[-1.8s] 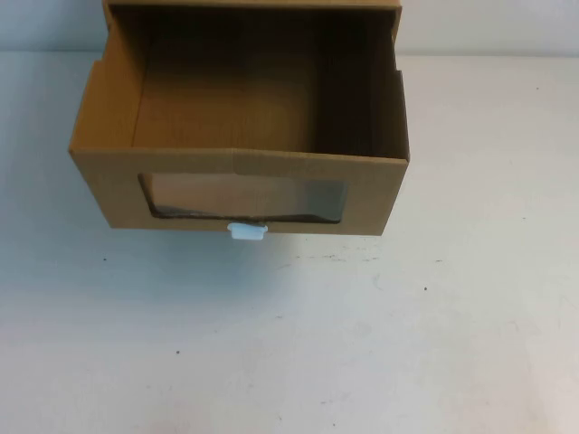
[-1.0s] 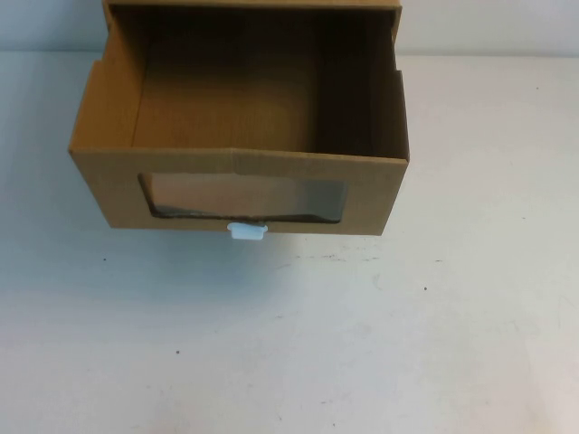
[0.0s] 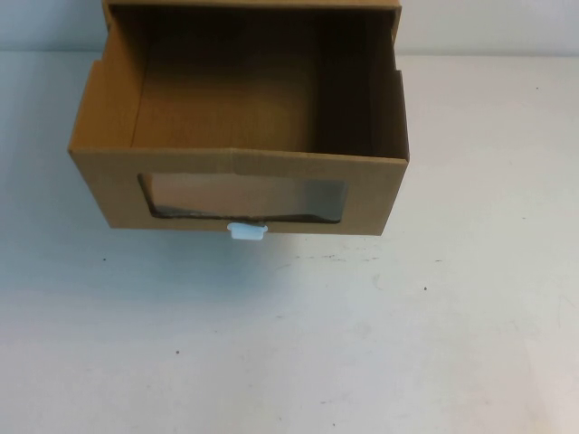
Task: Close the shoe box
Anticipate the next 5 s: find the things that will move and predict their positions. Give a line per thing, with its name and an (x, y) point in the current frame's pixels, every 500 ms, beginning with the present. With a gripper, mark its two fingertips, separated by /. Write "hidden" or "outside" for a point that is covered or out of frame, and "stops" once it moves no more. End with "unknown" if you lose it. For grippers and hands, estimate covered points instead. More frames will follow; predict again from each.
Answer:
brown cardboard shoe box drawer with window: (242, 121) (242, 121) (242, 121) (242, 121) (242, 121) (242, 121) (242, 121) (242, 122) (243, 119) (248, 100) (252, 81)
robot's right gripper: outside outside outside outside outside outside (554, 252)/(554, 252) (311, 197)/(311, 197) (260, 177)/(260, 177) (256, 105)/(257, 105) (288, 38)/(288, 38)

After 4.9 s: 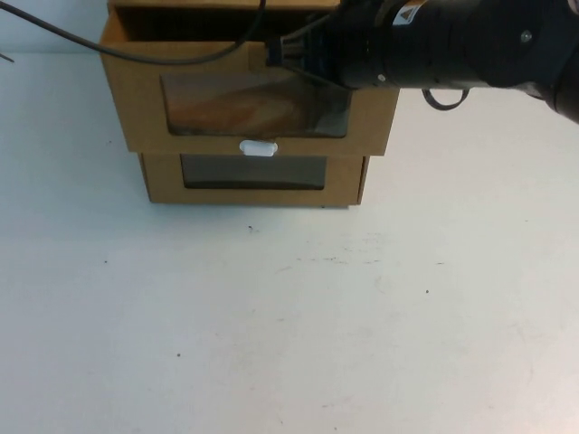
brown cardboard shoe box drawer with window: (252, 82) (252, 77) (253, 73) (254, 71) (255, 69) (255, 62) stops
robot's right gripper: (287, 49)/(287, 49) (260, 40)/(260, 40) (253, 60)/(253, 60) (272, 40)/(272, 40) (265, 55)/(265, 55) (382, 53)/(382, 53) outside outside outside outside outside

